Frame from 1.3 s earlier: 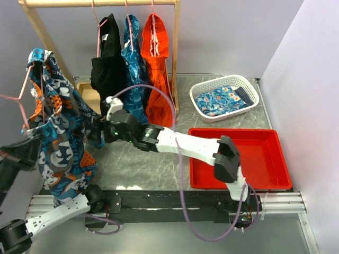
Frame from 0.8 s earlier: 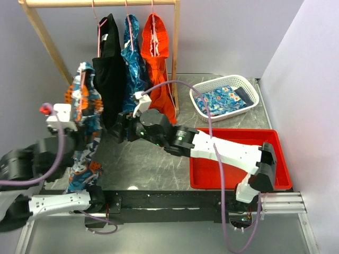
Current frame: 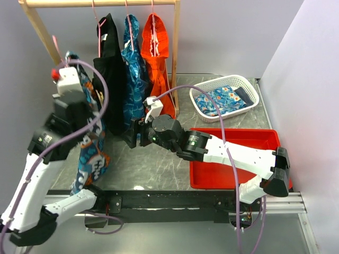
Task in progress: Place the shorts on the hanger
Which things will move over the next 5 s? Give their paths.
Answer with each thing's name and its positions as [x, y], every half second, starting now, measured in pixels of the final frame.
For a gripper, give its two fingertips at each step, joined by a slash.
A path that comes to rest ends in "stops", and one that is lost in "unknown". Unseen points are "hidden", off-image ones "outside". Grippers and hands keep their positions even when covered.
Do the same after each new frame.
blue and orange patterned shorts: [87, 127] [92, 116] [94, 111] [89, 106] [80, 99] [78, 91] [80, 85] [83, 88] [83, 89] stops
pink wire hanger: [70, 72] [78, 55] [81, 48] [63, 45] [63, 37] [61, 28] [63, 23] [71, 29] [74, 31] stops
robot's left gripper: [77, 100]/[77, 100] [82, 77]/[82, 77] [87, 76]/[87, 76] [66, 72]/[66, 72] [67, 63]/[67, 63] [63, 59]/[63, 59] [64, 50]/[64, 50] [71, 53]/[71, 53] [48, 49]/[71, 45] [107, 72]/[129, 73] [151, 141]/[169, 147]
robot's right gripper: [122, 135]/[136, 130] [127, 134]/[141, 128] [128, 134]/[142, 128] [129, 137]/[143, 130] [128, 138]/[142, 130] [127, 140]/[141, 132] [125, 138]/[139, 131] [125, 138]/[140, 131] [126, 139]/[141, 131] [154, 138]/[169, 133] [184, 147]/[197, 147]

